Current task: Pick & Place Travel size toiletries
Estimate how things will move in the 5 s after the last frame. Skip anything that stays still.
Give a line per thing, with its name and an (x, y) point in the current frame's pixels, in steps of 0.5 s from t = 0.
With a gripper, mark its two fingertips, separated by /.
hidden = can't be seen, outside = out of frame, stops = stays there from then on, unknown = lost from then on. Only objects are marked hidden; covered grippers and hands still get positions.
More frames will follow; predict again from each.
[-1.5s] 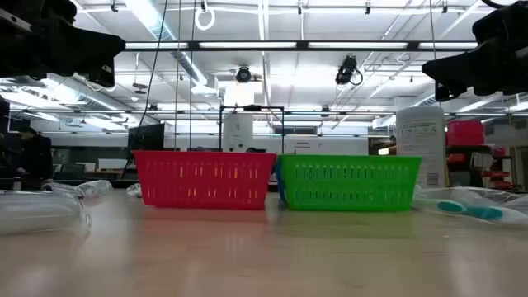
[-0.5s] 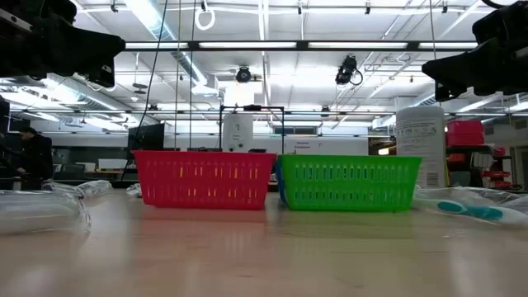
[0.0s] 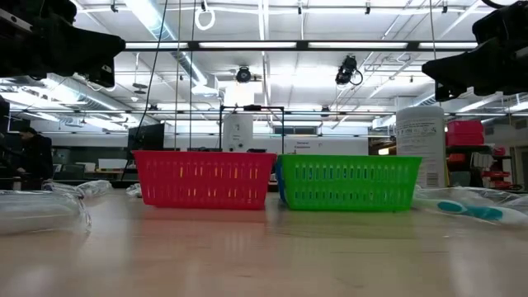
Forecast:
robot's left gripper: (123, 46)/(119, 44) (123, 46)/(119, 44) (123, 46)/(119, 43) (121, 35)/(116, 31) (120, 15)/(115, 11) outside outside outside outside outside outside

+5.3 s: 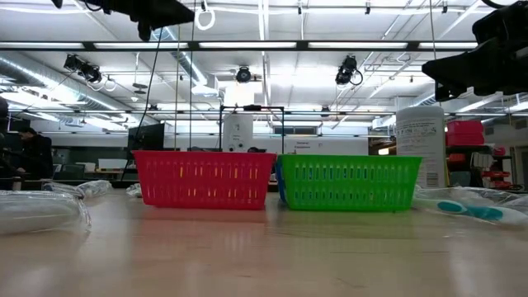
robot's left gripper: (195, 18)/(195, 15) (191, 38)/(192, 36) (185, 55)/(185, 54) (193, 63)/(193, 62) (182, 82)/(183, 82) (165, 101)/(166, 101) (153, 124)/(153, 124) (145, 136)/(146, 136) (138, 146)/(140, 145) (138, 146)/(142, 145) (123, 141)/(128, 141)

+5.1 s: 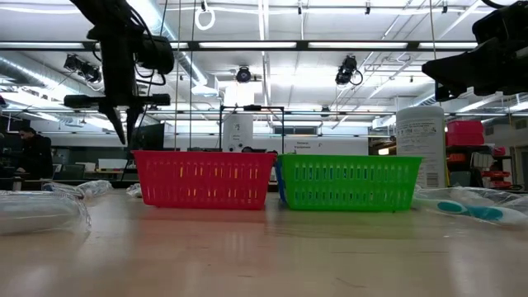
robot's left gripper: (125, 144)/(129, 143) (134, 157)/(139, 157) (124, 159)/(146, 158) (128, 159)/(151, 158) (122, 168)/(147, 168) (125, 180)/(149, 179) (120, 187)/(145, 186) (125, 188)/(150, 186) (121, 192)/(145, 191) (127, 192)/(141, 191) (129, 192)/(139, 191)

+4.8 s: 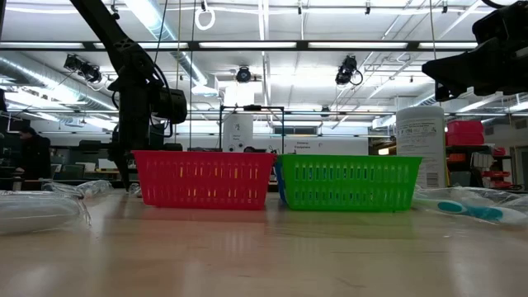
small plastic-wrapped toiletry: (142, 190) (142, 190) hidden hidden hidden (159, 145) (178, 127) (197, 111) (217, 92) (227, 87) (227, 98)
robot's left gripper: (128, 192)/(140, 191) (130, 192)/(139, 191) (131, 189)/(139, 188) (135, 180)/(143, 180) (142, 163)/(151, 162) (149, 149)/(157, 147) (177, 128)/(182, 126) (188, 117)/(192, 114) (210, 100)/(212, 96) (221, 89)/(222, 85) (218, 113)/(219, 110)

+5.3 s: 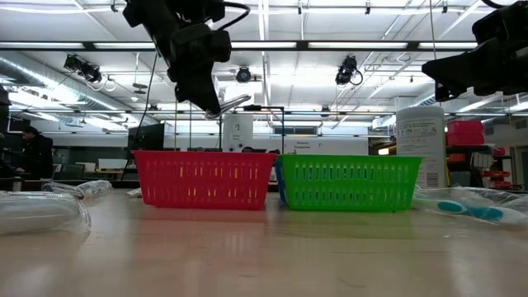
small plastic-wrapped toiletry: (227, 106) (220, 152) (222, 156) hidden hidden hidden hidden hidden hidden hidden hidden
robot's left gripper: (217, 116)/(218, 113) (208, 159)/(210, 157) (209, 162)/(211, 160) (210, 173)/(212, 172) (209, 174)/(213, 171) (209, 174)/(213, 171) (210, 173)/(211, 172) (214, 156)/(215, 156) (208, 108)/(208, 108) (182, 116)/(182, 115) (174, 120)/(175, 119)

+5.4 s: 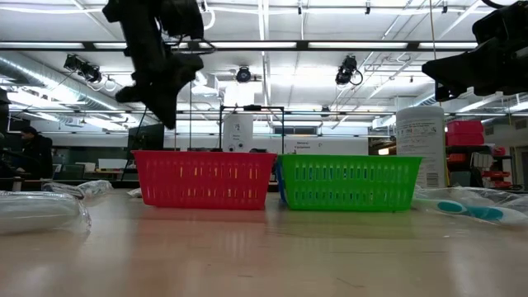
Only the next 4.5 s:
robot's left gripper: (172, 129)/(172, 129) (157, 146)/(157, 146) (154, 150)/(154, 150) (148, 168)/(149, 168) (145, 168)/(152, 168) (142, 169)/(160, 167) (141, 182)/(160, 182) (140, 187)/(160, 187) (142, 189)/(162, 189) (135, 196)/(155, 195)

